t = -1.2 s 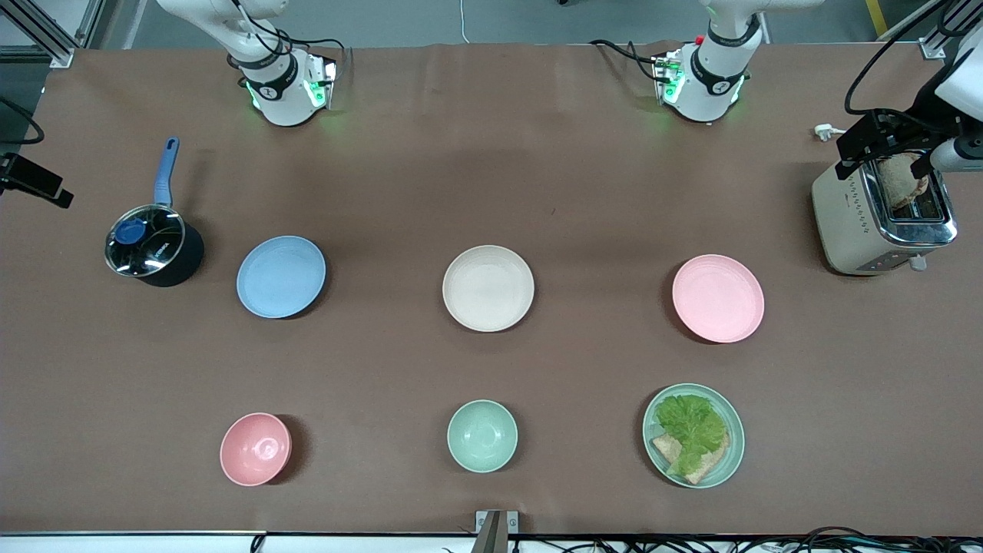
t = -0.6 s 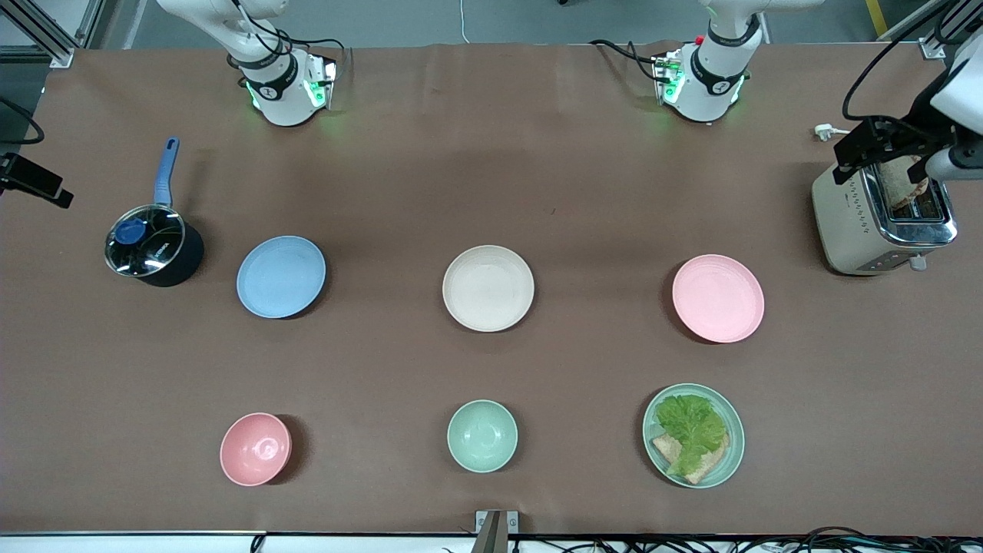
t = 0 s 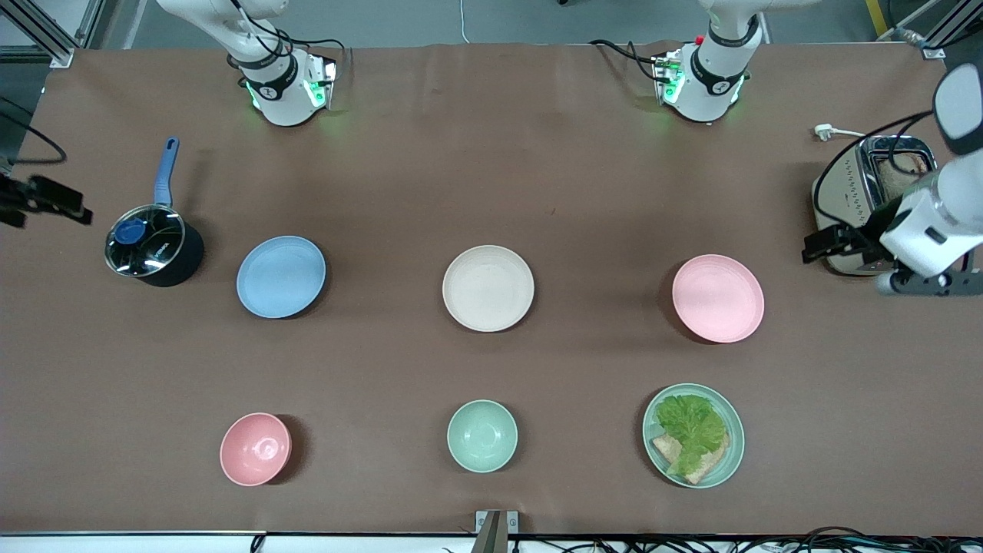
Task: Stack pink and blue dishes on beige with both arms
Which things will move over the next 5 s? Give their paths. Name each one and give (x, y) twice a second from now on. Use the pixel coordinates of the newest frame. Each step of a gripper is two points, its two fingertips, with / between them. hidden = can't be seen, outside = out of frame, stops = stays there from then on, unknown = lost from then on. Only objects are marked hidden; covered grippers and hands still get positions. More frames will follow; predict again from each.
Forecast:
pink plate: (717, 298) (717, 298) (717, 298) (717, 298) (716, 298) (696, 302) (626, 303) (558, 295) (515, 284) (500, 281) (498, 285)
blue plate: (281, 276) (281, 276) (281, 276) (281, 276) (281, 276) (286, 275) (284, 276) (281, 276) (314, 277) (378, 281) (414, 281)
robot's left gripper: (807, 258)/(862, 259) (794, 292)/(835, 298) (762, 302)/(795, 310) (749, 303)/(769, 308) (750, 304)/(761, 306) (746, 308)/(747, 308) (675, 309)/(677, 309) (587, 291)/(589, 291) (558, 282)/(560, 282) (542, 279)/(544, 279) (538, 285)/(542, 285)
robot's right gripper: (27, 221)/(88, 218) (120, 282)/(161, 273) (182, 296)/(219, 285) (218, 298)/(250, 286) (237, 297)/(264, 285) (253, 291)/(259, 288) (253, 288)/(255, 287) (227, 284)/(229, 283) (268, 284)/(271, 284) (336, 288)/(339, 288) (376, 289)/(379, 289)

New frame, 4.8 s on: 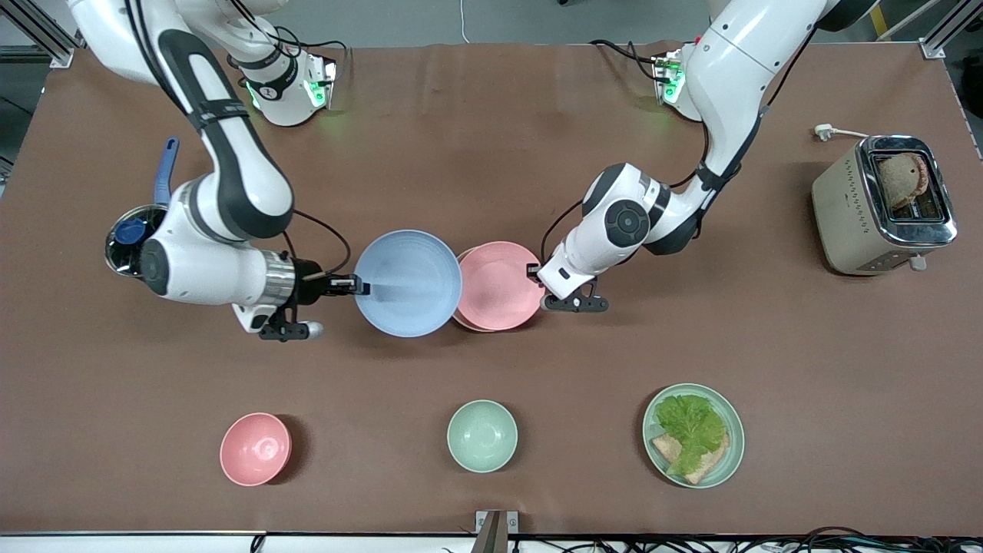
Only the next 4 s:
blue plate: (407, 283) (424, 279) (442, 277) (468, 280) (486, 283) stops
robot's left gripper: (541, 284)/(542, 284) (534, 291)/(550, 292) (644, 323)/(692, 320) (811, 305)/(874, 304) (846, 217)/(920, 217) (822, 171)/(889, 173) stops
robot's right gripper: (364, 289)/(367, 289) (381, 286)/(384, 286) (404, 283)/(407, 282) (447, 283)/(450, 283) (444, 284)/(447, 284) (446, 279)/(452, 279) (432, 288)/(459, 287) (388, 302)/(422, 302) (220, 286)/(268, 288)

